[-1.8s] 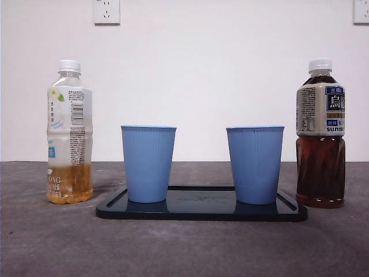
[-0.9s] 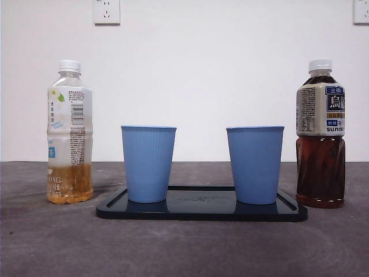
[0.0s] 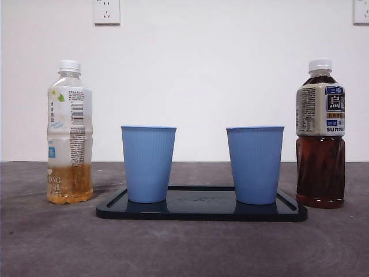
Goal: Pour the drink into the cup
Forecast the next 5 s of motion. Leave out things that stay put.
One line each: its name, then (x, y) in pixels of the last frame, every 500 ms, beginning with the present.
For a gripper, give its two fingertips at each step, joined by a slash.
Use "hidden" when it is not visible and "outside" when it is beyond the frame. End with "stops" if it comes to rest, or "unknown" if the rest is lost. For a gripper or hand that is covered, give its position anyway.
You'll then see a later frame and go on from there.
dark tea bottle: (321, 136) (321, 136) (321, 136) (321, 136) (321, 136) (321, 136) (322, 136) (333, 113) (355, 72) (353, 68) (333, 81)
right gripper: outside (347, 61)/(368, 81) (331, 101)/(368, 115) (309, 127)/(359, 138) (301, 146)/(350, 153) (298, 151)/(335, 155) (300, 152)/(325, 154) (318, 130)/(335, 132) (357, 92)/(364, 97) (368, 89)/(368, 91) (360, 96)/(364, 95)

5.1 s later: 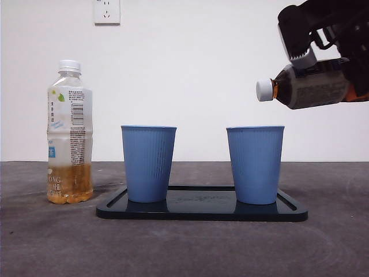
dark tea bottle: (330, 83) (330, 84) (329, 81) (334, 69) (344, 83) (326, 133) (317, 136) stops
right gripper: (359, 96)/(363, 95) (360, 97)/(364, 95) (353, 95)/(360, 94) (333, 86)/(348, 88) (325, 104)/(345, 109) (307, 149)/(327, 150) (297, 152)/(319, 154) (295, 154)/(325, 156) (297, 152)/(333, 154) (306, 136)/(345, 149) (331, 56)/(361, 79)

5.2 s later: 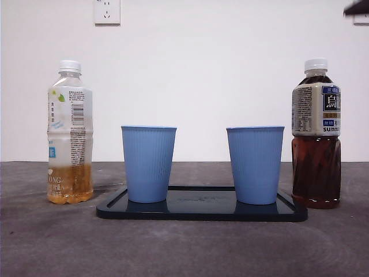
white-labeled amber tea bottle: (70, 134) (70, 134) (70, 134) (70, 134) (70, 134) (70, 134) (70, 134) (69, 134) (66, 134) (58, 120) (50, 71)
left gripper: outside (27, 49)/(0, 79) (63, 95)/(9, 115) (81, 127)/(29, 135) (95, 148)/(48, 151) (99, 162)/(55, 162) (98, 165)/(58, 164) (92, 161)/(65, 160) (88, 160)/(65, 159) (75, 147)/(54, 144) (57, 101)/(43, 97)
right gripper: (344, 13)/(368, 38) (346, 6)/(368, 32) (347, 6)/(368, 33) (348, 5)/(368, 32) (349, 3)/(368, 30) (349, 2)/(368, 30) (349, 2)/(368, 29) (350, 3)/(368, 30) (350, 4)/(368, 31) stops

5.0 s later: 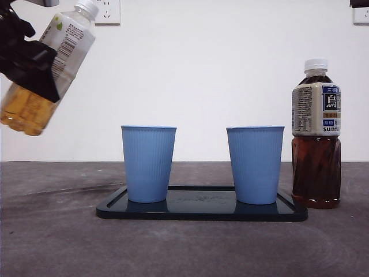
white-labeled amber tea bottle: (51, 72) (44, 66) (48, 85) (64, 93) (65, 94) (66, 94) (73, 79) (58, 45) (51, 78) (60, 118) (65, 134)
left gripper: (58, 101)/(44, 97) (36, 96)/(28, 94) (24, 114)/(21, 109) (36, 116)/(37, 111) (35, 115)/(37, 110) (35, 115)/(37, 110) (60, 105)/(52, 102) (75, 72)/(50, 73) (77, 104)/(50, 108) (83, 143)/(59, 145) (89, 161)/(59, 162)
right gripper: (351, 6)/(368, 33) (353, 16)/(368, 42) (356, 21)/(368, 47) (358, 25)/(368, 50) (359, 26)/(368, 51) (359, 27)/(368, 52) (360, 29)/(368, 54) (364, 33)/(368, 58) outside (345, 5)/(368, 29) (345, 5)/(368, 29)

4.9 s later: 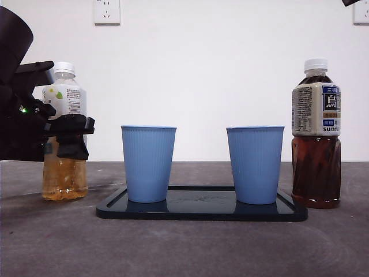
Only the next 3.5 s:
left gripper: (88, 158)/(63, 159) (88, 166)/(40, 167) (70, 150)/(18, 152) (27, 61)/(0, 80) outside outside outside outside
right gripper: (345, 5)/(368, 29) (345, 5)/(368, 29) (345, 5)/(368, 29) (349, 13)/(368, 37) outside outside outside outside

